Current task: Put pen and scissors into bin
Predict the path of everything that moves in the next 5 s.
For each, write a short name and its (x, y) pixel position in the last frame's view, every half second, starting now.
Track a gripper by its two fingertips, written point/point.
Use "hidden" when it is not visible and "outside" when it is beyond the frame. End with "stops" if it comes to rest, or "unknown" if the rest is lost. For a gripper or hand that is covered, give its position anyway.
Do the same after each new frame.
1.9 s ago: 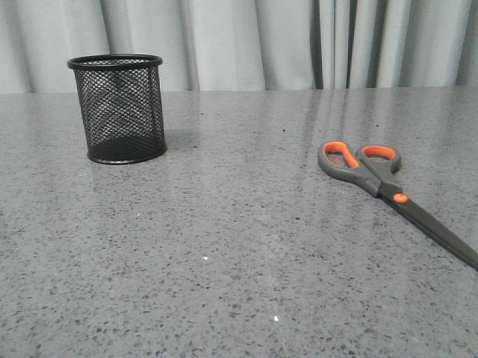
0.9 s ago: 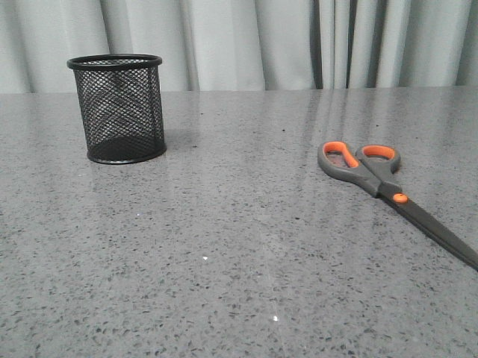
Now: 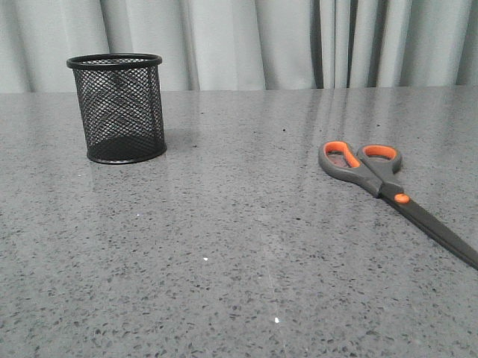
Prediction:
pink pen: hidden hidden hidden hidden hidden hidden (118, 21) (117, 42) (113, 93) stops
robot's left gripper: outside outside outside outside outside outside outside (135, 18)/(143, 16) (116, 9)/(146, 3) outside outside
robot's right gripper: outside outside outside outside outside outside outside outside outside outside (362, 119)/(406, 114)

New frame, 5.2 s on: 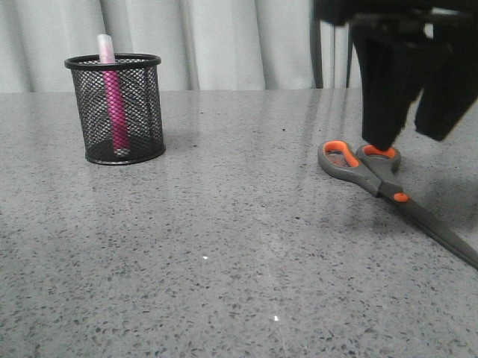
grey and orange scissors: (390, 189) (390, 189) (390, 188) (391, 186) (391, 184) hidden (114, 31) (113, 53) (117, 66) stops
robot's right gripper: (375, 137)/(421, 130) (373, 184)/(415, 176) (361, 186)/(403, 181) (366, 199)/(398, 193) (302, 97)/(323, 95) outside outside/(117, 0) (84, 23)/(125, 28) outside outside outside

